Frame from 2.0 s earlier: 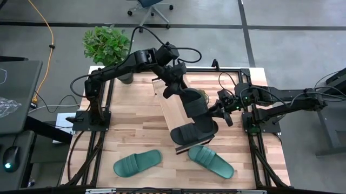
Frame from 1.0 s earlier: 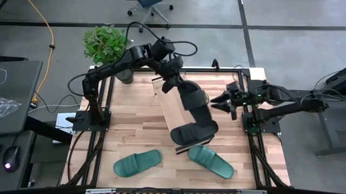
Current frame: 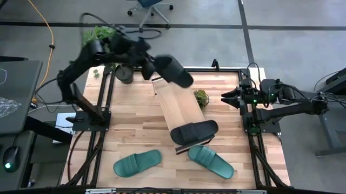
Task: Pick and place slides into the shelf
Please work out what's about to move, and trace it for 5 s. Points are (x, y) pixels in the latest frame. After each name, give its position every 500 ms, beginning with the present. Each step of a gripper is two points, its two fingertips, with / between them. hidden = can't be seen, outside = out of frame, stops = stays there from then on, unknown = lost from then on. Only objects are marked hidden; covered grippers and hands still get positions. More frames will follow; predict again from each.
black slide sandal: (172, 71) (175, 81) (177, 92) (178, 98) (181, 102) (184, 108) (188, 111) (189, 116) (188, 123) stops
black slide sandal: (194, 132) (194, 132) (194, 132) (194, 132) (194, 132) (194, 132) (194, 132) (194, 134) (192, 142) stops
robot's left gripper: (158, 61)/(159, 62) (151, 66)/(152, 66) (156, 89)/(157, 89) (157, 99)/(158, 99) (159, 102)/(160, 102) (166, 110)/(167, 110) (171, 115)/(172, 115) (172, 117)/(172, 117) (170, 125)/(170, 125) stops

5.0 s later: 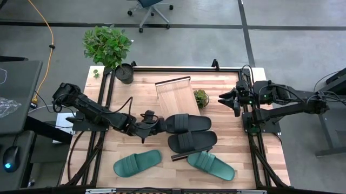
robot's left gripper: (169, 127)/(171, 126) (165, 126)/(169, 125) (153, 127)/(158, 129) (151, 137)/(152, 144) (142, 148)/(139, 156) (127, 159)/(122, 167) (121, 165)/(121, 172) (121, 167)/(125, 172) (133, 162)/(136, 167) (135, 162)/(137, 168) (136, 162)/(133, 171)
robot's right gripper: (218, 100)/(219, 97) (218, 101)/(219, 97) (218, 100)/(219, 97) (228, 111)/(229, 108) (219, 129)/(220, 128) (218, 136)/(219, 135) (216, 137)/(217, 136) (217, 143)/(218, 142) (222, 142)/(222, 140) (221, 136)/(221, 134) (220, 130)/(221, 129)

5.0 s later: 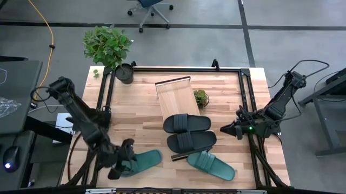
green slide sandal: (137, 163) (137, 163) (137, 163) (137, 163) (137, 163) (137, 163) (137, 163) (138, 161) (138, 160) (139, 154) (140, 147)
robot's left gripper: (136, 162)/(133, 171) (132, 166)/(123, 172) (140, 155)/(132, 161) (141, 158)/(133, 162) (139, 161)/(130, 165) (137, 163)/(129, 166) (133, 164)/(129, 165) (131, 165)/(130, 165) (130, 163)/(130, 163) (126, 159)/(126, 159) (131, 154)/(131, 154)

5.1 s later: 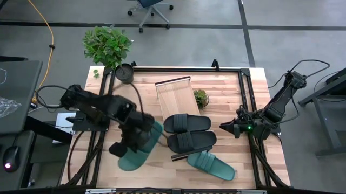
green slide sandal: (140, 146) (161, 101) (175, 75) (180, 76) (180, 80) (180, 84) (180, 89) (178, 88) stops
robot's left gripper: (136, 152)/(136, 152) (165, 102)/(165, 102) (176, 69)/(176, 69) (183, 73)/(183, 73) (182, 71)/(182, 71) (182, 80)/(182, 80) (184, 86)/(184, 86) (181, 84)/(181, 84) (180, 84)/(180, 84) (179, 83)/(179, 83) (176, 84)/(180, 82)
robot's right gripper: (220, 127)/(221, 125) (220, 126)/(220, 125) (219, 126)/(220, 125) (227, 103)/(227, 102) (241, 84)/(241, 84) (247, 80)/(247, 79) (245, 84)/(245, 83) stops

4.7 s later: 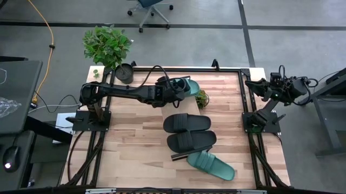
robot's left gripper: (178, 83)/(179, 83) (175, 83)/(179, 81) (174, 83)/(179, 81) (171, 81)/(176, 79) (171, 79)/(176, 81) (176, 102)/(177, 108) (170, 108)/(170, 114) (167, 110)/(167, 116) stops
robot's right gripper: (245, 84)/(245, 82) (245, 84)/(245, 82) (245, 84)/(244, 82) (245, 84)/(244, 82) (244, 87)/(244, 85) (233, 101)/(233, 101) (223, 122)/(223, 122) (218, 138)/(217, 137) (217, 157)/(217, 156) (209, 165)/(209, 165) (205, 167)/(206, 167)

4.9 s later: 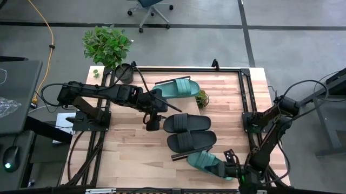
green slide sandal: (211, 165) (211, 165) (211, 165) (211, 165) (210, 165) (210, 165) (208, 166) (207, 168) (209, 169) (209, 173) (209, 180)
robot's right gripper: (205, 168)/(206, 168) (207, 164)/(209, 163) (211, 163)/(213, 162) (210, 170)/(211, 169) (209, 168)/(211, 167) (205, 163)/(207, 163) (202, 164)/(204, 163) (202, 164)/(203, 164) (204, 169)/(204, 169) (206, 174)/(206, 174) (209, 186)/(209, 186)

